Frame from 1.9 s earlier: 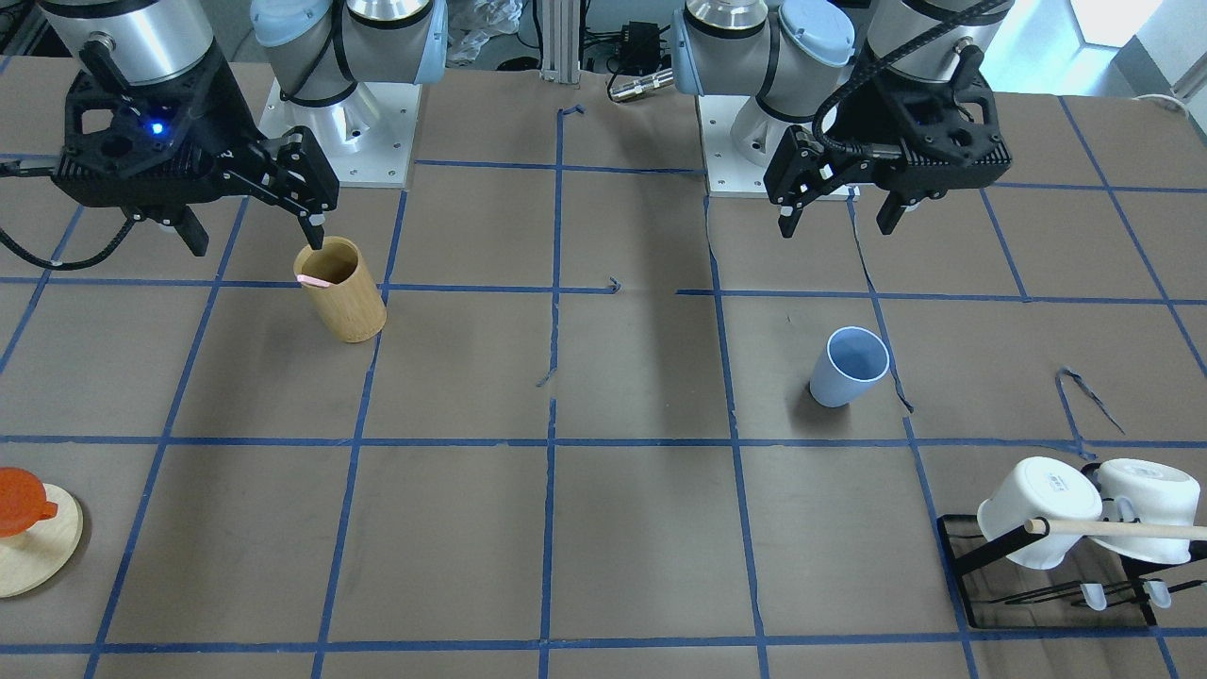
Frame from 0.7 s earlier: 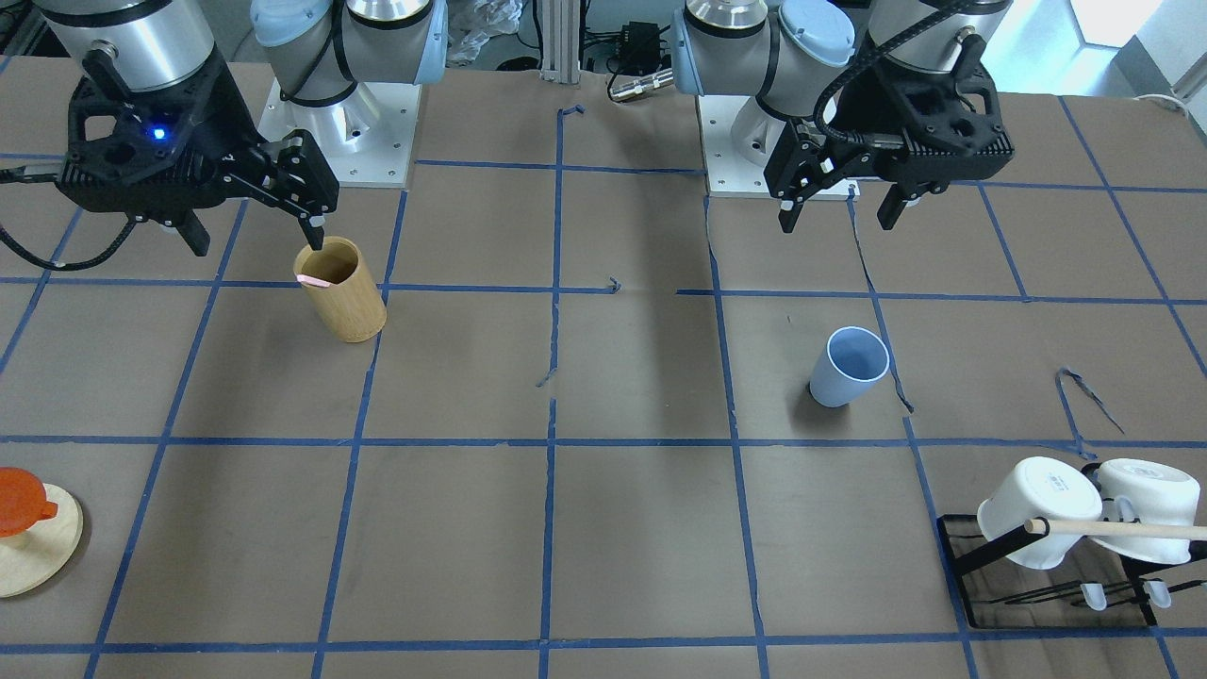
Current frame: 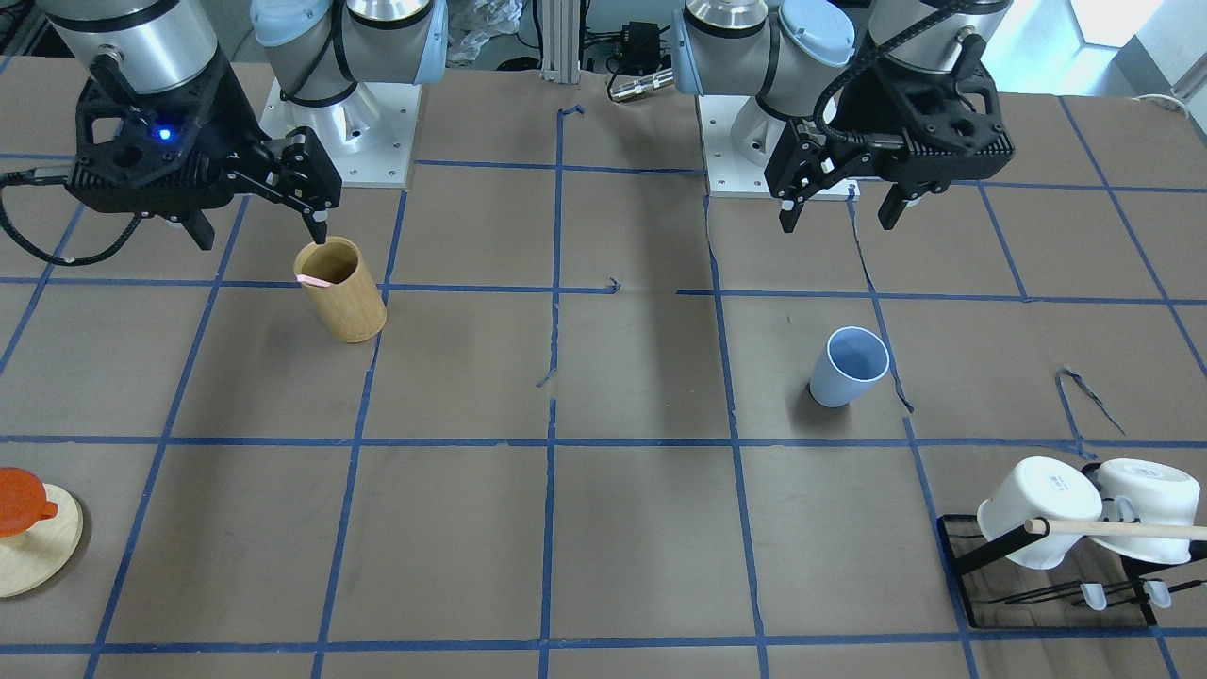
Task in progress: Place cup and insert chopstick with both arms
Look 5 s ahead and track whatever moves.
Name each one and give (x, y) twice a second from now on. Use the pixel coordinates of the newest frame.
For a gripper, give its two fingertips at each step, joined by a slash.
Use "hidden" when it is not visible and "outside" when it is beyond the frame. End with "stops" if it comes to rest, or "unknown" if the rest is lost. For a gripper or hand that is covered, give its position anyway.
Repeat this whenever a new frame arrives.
light blue cup: (849, 366) (849, 366) (849, 366) (849, 366) (839, 373) (824, 384) (791, 399) (679, 432) (590, 459) (568, 471) (553, 479)
robot's left gripper: (878, 224)/(790, 227) (873, 235)/(787, 238) (851, 302)/(777, 303) (854, 352)/(786, 349) (835, 360)/(795, 358) (820, 363)/(817, 363) (759, 387)/(756, 387) (625, 415)/(621, 416) (554, 453)/(551, 453) (534, 469)/(530, 469) (558, 456)/(510, 465)
robot's right gripper: (319, 238)/(215, 243) (317, 238)/(214, 243) (321, 242)/(227, 244) (348, 269)/(266, 271) (338, 269)/(265, 269) (331, 277)/(277, 276) (325, 281)/(287, 281) (316, 281)/(296, 281) (310, 280)/(302, 280) (303, 275)/(295, 275) (263, 242)/(253, 242)

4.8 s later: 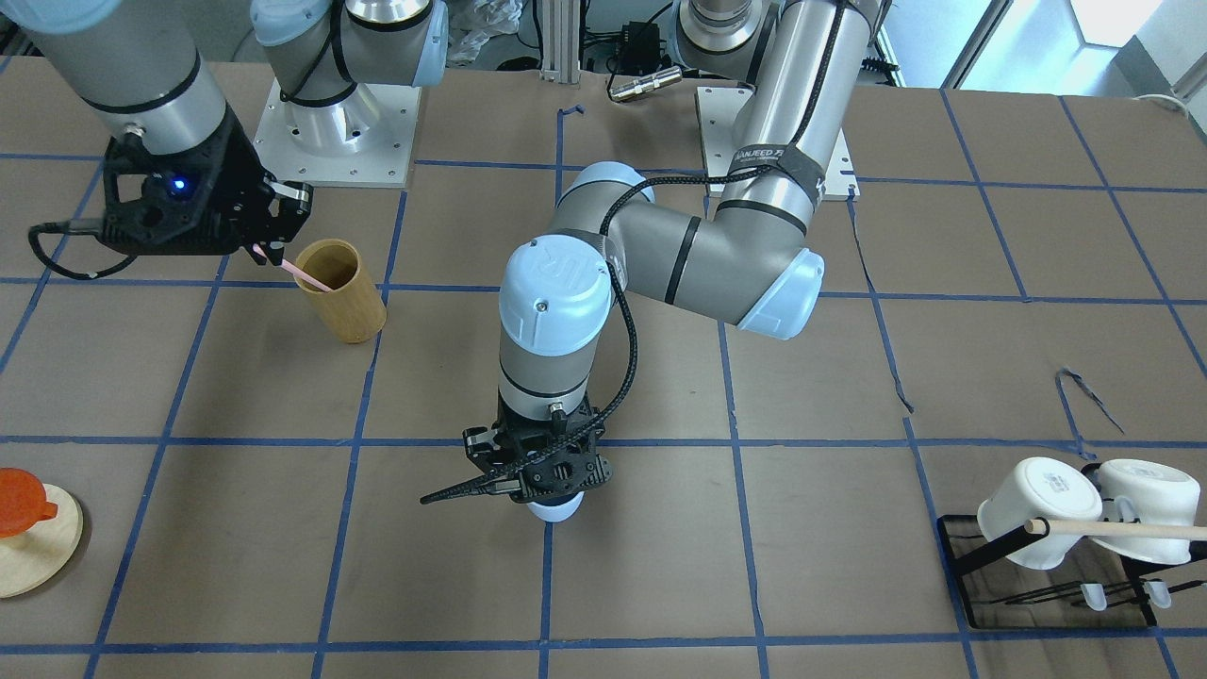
pink chopstick: (315, 281) (349, 317) (383, 352) (435, 386) (503, 417) (533, 433) stops
robot's left gripper: (543, 466)/(518, 471) (610, 398)/(532, 408) (694, 281)/(615, 287) (801, 225)/(718, 230) (845, 222)/(754, 214) (850, 231)/(757, 222) stops
robot's right gripper: (277, 258)/(268, 258) (247, 209)/(237, 209) (320, 279)/(309, 280) (451, 382)/(440, 383) (527, 387)/(517, 388) (521, 396)/(512, 397) (527, 408)/(518, 409) (540, 412)/(517, 416) (551, 411)/(479, 422) (395, 357)/(310, 367) (332, 247)/(228, 254)

